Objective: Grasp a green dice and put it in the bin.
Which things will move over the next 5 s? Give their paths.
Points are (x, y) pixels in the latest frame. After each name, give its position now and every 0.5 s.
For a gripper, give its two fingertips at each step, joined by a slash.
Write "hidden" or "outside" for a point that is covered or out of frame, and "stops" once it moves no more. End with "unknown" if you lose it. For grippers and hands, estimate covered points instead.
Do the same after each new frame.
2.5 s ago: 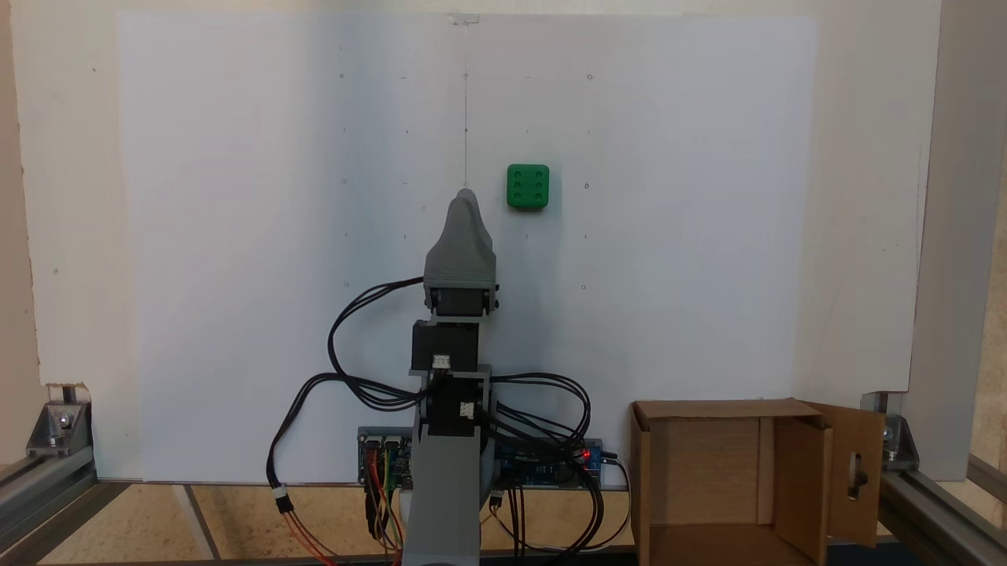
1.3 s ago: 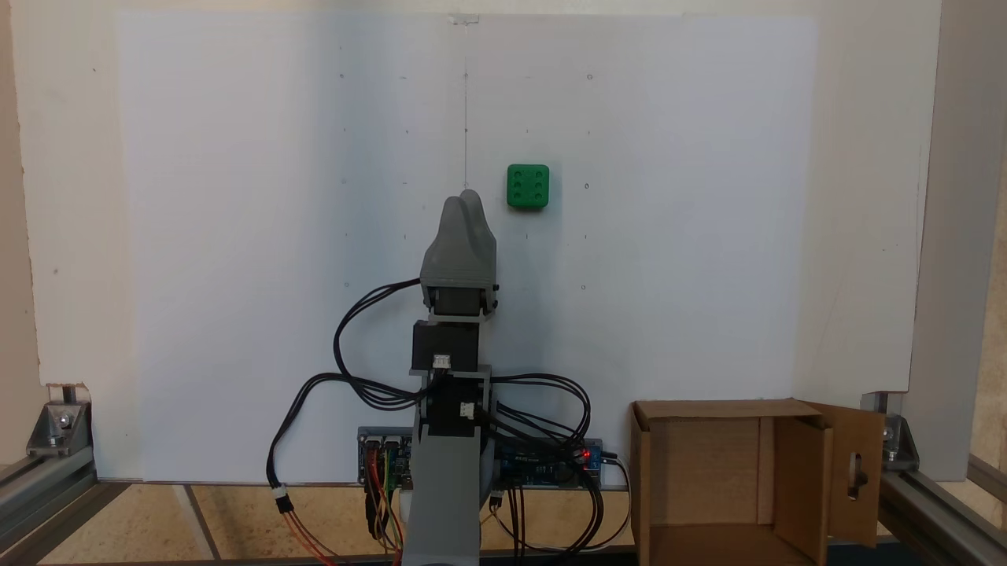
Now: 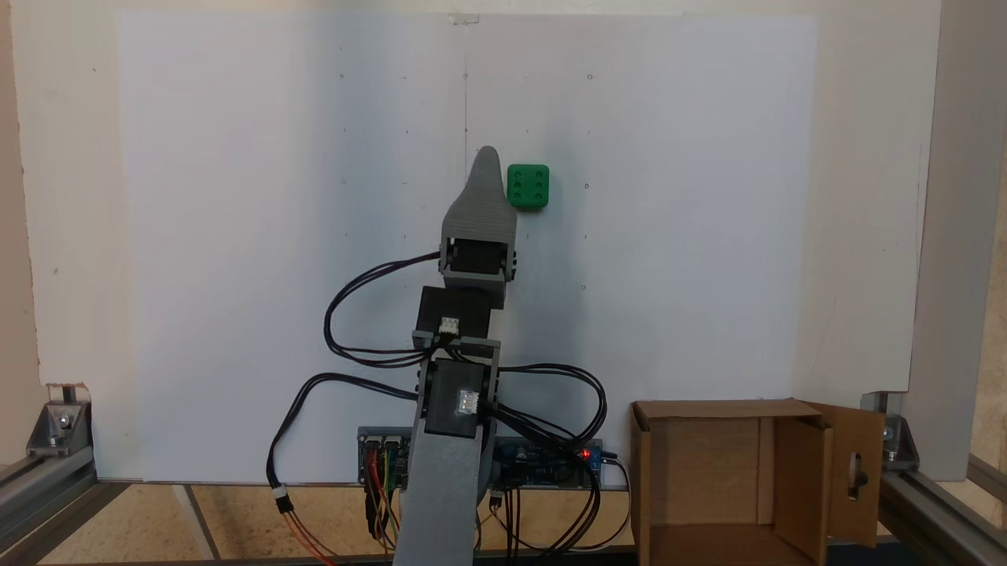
gripper: (484, 139)/(484, 171) (493, 175)/(484, 227) (518, 202)/(498, 265) (533, 169)/(511, 235) (537, 146)/(517, 211) (528, 143)/(520, 210) (530, 133)/(522, 199) (527, 136)/(520, 200) (522, 133)/(519, 195) (523, 125)/(520, 186) (523, 121)/(520, 182)

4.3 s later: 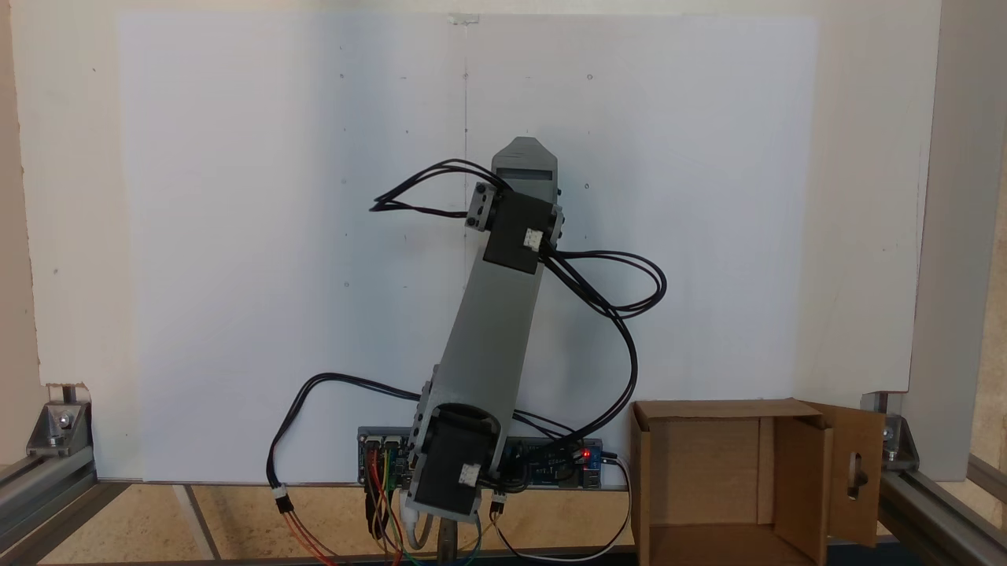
gripper: (523, 127)/(520, 189) (522, 125)/(519, 186) (526, 120)/(523, 181) (537, 119)/(531, 179) (538, 128)/(533, 179) (530, 153)/(528, 183) (521, 203)/(514, 237) (653, 268)/(627, 292) (769, 477)/(733, 479) (770, 482)/(738, 485) (839, 477)/(772, 481)

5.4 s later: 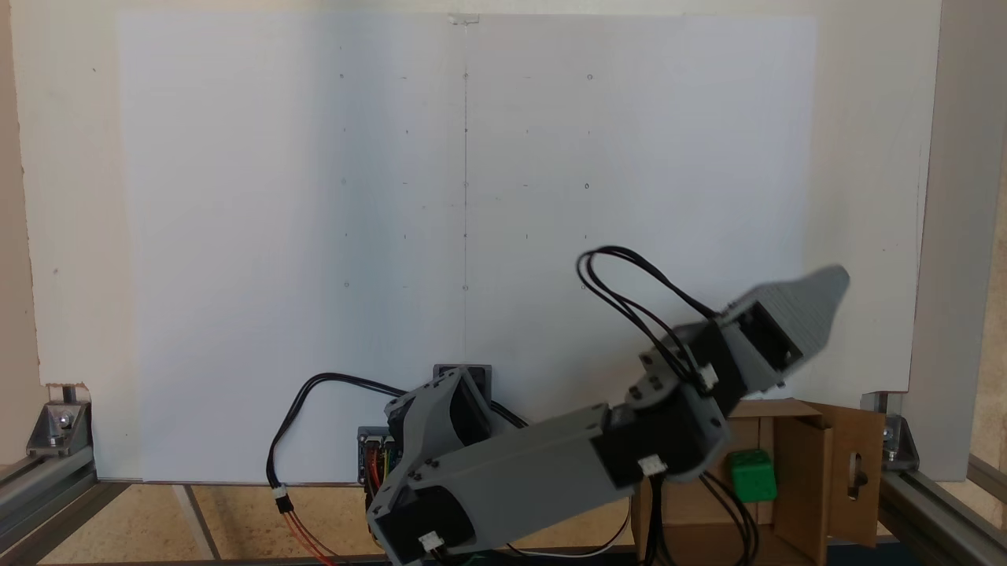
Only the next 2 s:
gripper: (872, 265)/(805, 296) (613, 87)/(602, 144) (484, 117)/(495, 154) (456, 167)/(472, 175) (451, 202)/(470, 189)

